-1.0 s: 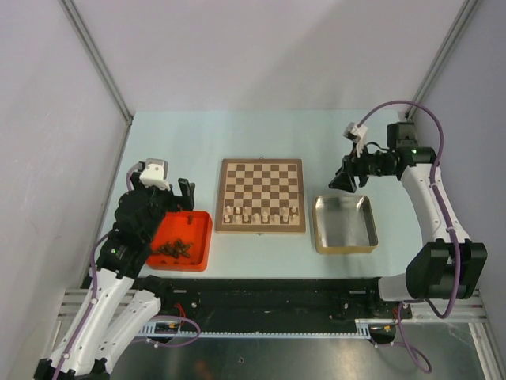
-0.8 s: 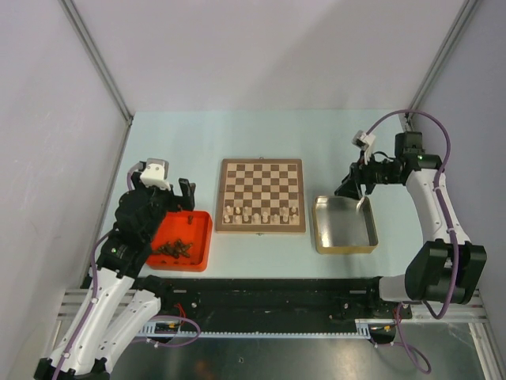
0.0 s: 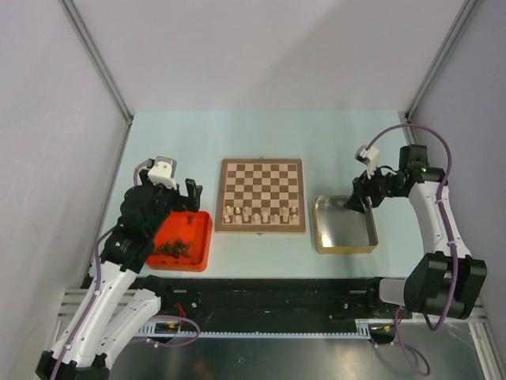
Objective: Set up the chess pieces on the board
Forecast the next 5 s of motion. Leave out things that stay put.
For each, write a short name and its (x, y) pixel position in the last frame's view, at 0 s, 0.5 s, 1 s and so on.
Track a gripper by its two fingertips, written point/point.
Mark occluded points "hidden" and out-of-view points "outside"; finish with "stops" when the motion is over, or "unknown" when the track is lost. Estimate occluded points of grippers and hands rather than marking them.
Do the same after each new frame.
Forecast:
robot's left gripper: (172, 180)/(201, 186) (176, 180)/(204, 188) (180, 182)/(208, 188) (193, 181)/(216, 188) (208, 188)/(228, 198) (203, 185)/(225, 196) (202, 185)/(225, 197) (202, 187)/(224, 198) (202, 187)/(224, 198) (200, 186)/(223, 197) (198, 185)/(221, 197)
robot's right gripper: (345, 205)/(353, 195) (344, 209)/(354, 200) (351, 192)/(369, 182) (358, 175)/(382, 169) (335, 222)/(341, 203) (325, 234)/(321, 219) (323, 243)/(319, 231) (320, 236)/(319, 232) (331, 223)/(331, 222) (314, 203)/(314, 201) (286, 203)/(286, 201)

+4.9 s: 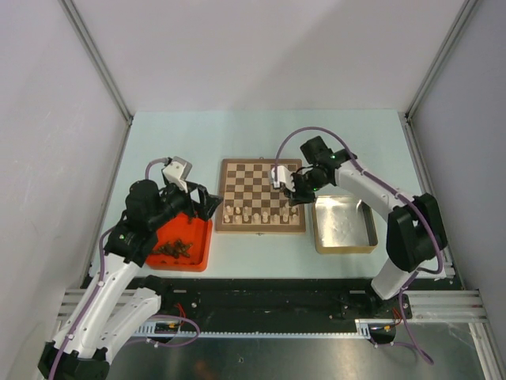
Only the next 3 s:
robot's right gripper: (290, 204)/(290, 202) (279, 204)/(279, 203) (277, 208)/(277, 207) (276, 208)/(276, 206) (276, 211)/(275, 207) (276, 209)/(274, 200) (283, 191)/(283, 170)

